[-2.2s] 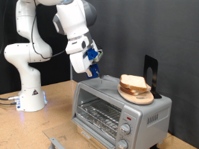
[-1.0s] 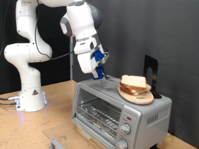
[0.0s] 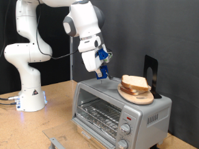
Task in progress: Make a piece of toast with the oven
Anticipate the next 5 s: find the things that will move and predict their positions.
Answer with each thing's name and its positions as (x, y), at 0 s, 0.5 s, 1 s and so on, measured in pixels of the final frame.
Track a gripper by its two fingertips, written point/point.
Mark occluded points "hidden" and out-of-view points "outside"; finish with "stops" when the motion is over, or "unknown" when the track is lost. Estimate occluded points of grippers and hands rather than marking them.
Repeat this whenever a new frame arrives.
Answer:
slice of white bread: (135, 83) (137, 83) (138, 84) (141, 85) (142, 85) (142, 86) (143, 85) (140, 80) (132, 76) (122, 74) (106, 68)
spatula with blue grip block: (107, 74) (109, 75) (110, 77) (113, 78) (115, 79) (118, 80) (119, 79) (117, 75) (110, 71) (100, 71) (83, 66)
gripper: (101, 76)/(103, 73) (103, 76)/(105, 73) (104, 79)/(107, 76) (107, 81)/(109, 77) (110, 82)/(112, 78) (112, 83)/(114, 79) (114, 82)/(117, 79) (112, 77)/(114, 75) (106, 74)/(108, 71) (93, 75)/(95, 72) (77, 70)/(79, 66)

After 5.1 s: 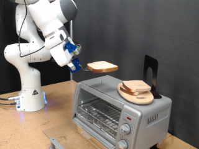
slice of white bread: (102, 67) (91, 75) (80, 84) (69, 92) (67, 102) (65, 112) (69, 114) (78, 110) (87, 112) (91, 112) (93, 111)
spatula with blue grip block: (80, 65) (69, 73) (58, 81) (47, 88) (46, 97) (45, 105) (48, 108) (54, 105) (64, 106) (70, 106) (70, 105)
gripper: (75, 69)/(76, 66) (70, 70)/(72, 66) (49, 80)/(53, 76) (40, 92)/(44, 88) (39, 99)/(44, 95) (36, 112)/(41, 107) (39, 111)/(44, 107) (49, 109)/(51, 104) (59, 110)/(60, 105) (67, 108)/(67, 104) (66, 108)/(66, 103)

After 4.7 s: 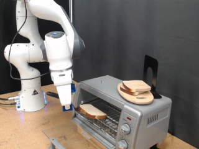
slice of white bread: (92, 111) (93, 111) (94, 111) (96, 111) (99, 111) (103, 109) (102, 110) stops
spatula with blue grip block: (72, 105) (70, 104) (68, 103) (68, 102) (73, 102) (78, 102) (74, 103) (66, 101) (59, 95) (58, 86) (61, 79)
gripper: (67, 108)/(67, 104) (64, 108)/(64, 103) (61, 104)/(61, 100) (64, 104)/(65, 100) (69, 104)/(69, 100) (74, 104)/(74, 100) (73, 104)/(73, 100) (62, 104)/(62, 100) (53, 101)/(54, 97) (54, 95)/(55, 91) (53, 84)/(55, 80)

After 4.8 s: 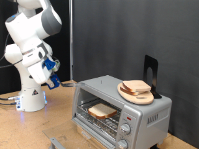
spatula with blue grip block: (57, 81) (68, 75) (78, 69) (88, 63) (96, 64) (102, 66) (105, 73) (108, 77) stops
gripper: (53, 86)/(55, 82) (60, 81)/(62, 77) (81, 69)/(82, 66) (84, 68)/(85, 64) (96, 64)/(96, 61) (99, 71)/(99, 68) (103, 77)/(102, 74) (104, 80)/(104, 75) (106, 78)/(105, 74) (107, 72)/(107, 70) (104, 71)/(104, 66)

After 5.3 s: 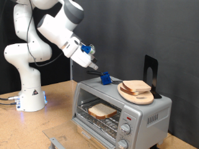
gripper: (97, 68)/(96, 62) (79, 66)/(78, 60) (68, 64)/(67, 58) (62, 70)/(63, 56) (62, 68)/(63, 52) (50, 74)/(53, 56) (34, 80)/(38, 61) (27, 84)/(31, 64) (21, 100)/(29, 81) (8, 121)/(20, 103) (7, 141)/(19, 122)

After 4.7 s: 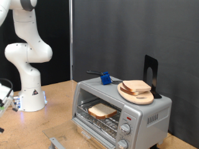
glass oven door with handle: (76, 140) (76, 140) (76, 140) (77, 135) (80, 129) (85, 124) (90, 119) (96, 115) stops
gripper: (4, 130)/(16, 112) (14, 145)/(25, 126) (35, 145)/(44, 127) (53, 135)/(59, 117) (59, 117)/(61, 98) (67, 103)/(68, 85) (78, 91)/(79, 73) (79, 89)/(81, 71) (66, 93)/(70, 75) (68, 97)/(72, 78) (72, 107)/(77, 86)

